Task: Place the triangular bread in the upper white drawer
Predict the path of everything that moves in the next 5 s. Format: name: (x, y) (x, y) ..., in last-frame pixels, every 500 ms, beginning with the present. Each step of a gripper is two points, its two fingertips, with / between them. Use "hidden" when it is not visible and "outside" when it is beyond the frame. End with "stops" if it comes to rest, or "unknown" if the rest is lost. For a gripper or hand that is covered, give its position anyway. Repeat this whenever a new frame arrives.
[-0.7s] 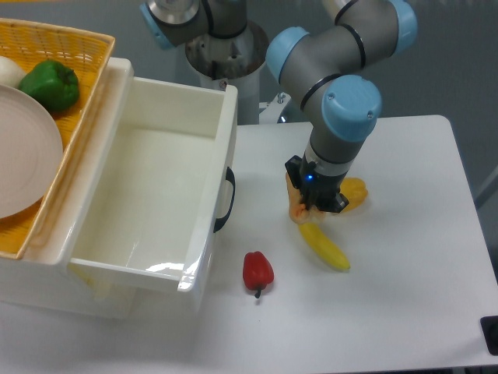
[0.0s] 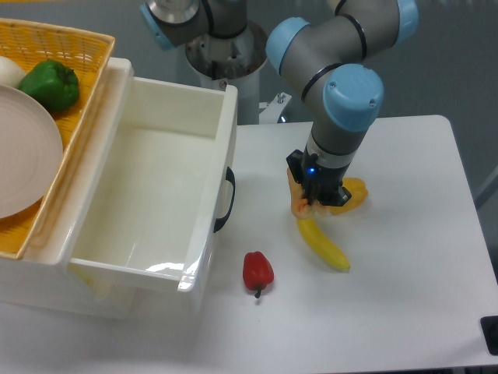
triangular bread: (304, 195) (302, 182) (299, 170) (287, 161) (260, 151) (232, 141) (193, 136) (163, 134) (155, 136) (149, 142) (146, 148)
gripper: (305, 202)/(305, 202) (304, 185)/(304, 185) (302, 174)/(302, 174) (298, 166)/(298, 166) (281, 148)/(281, 148) (248, 141)/(248, 141) (206, 140)/(206, 140) (171, 141)/(171, 141) (161, 143)/(161, 143) (161, 147)/(161, 147) (152, 156)/(152, 156)

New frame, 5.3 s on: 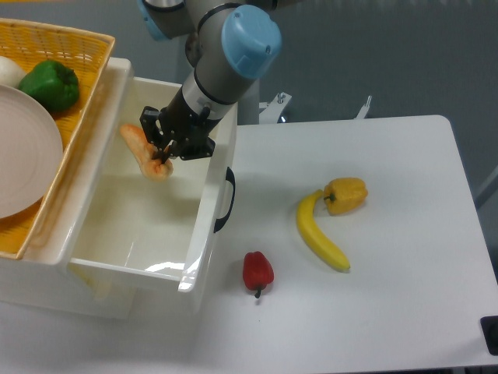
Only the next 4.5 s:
triangular bread: (145, 153) (142, 153) (142, 153) (140, 158) (135, 177) (129, 210) stops
gripper: (155, 159)/(155, 159) (148, 160)/(148, 160) (151, 161)/(151, 161) (154, 163)/(143, 157) (159, 164)/(137, 153) (161, 164)/(137, 152) (166, 160)/(141, 147) (214, 156)/(188, 144) (274, 152)/(230, 133) (306, 153)/(257, 137)

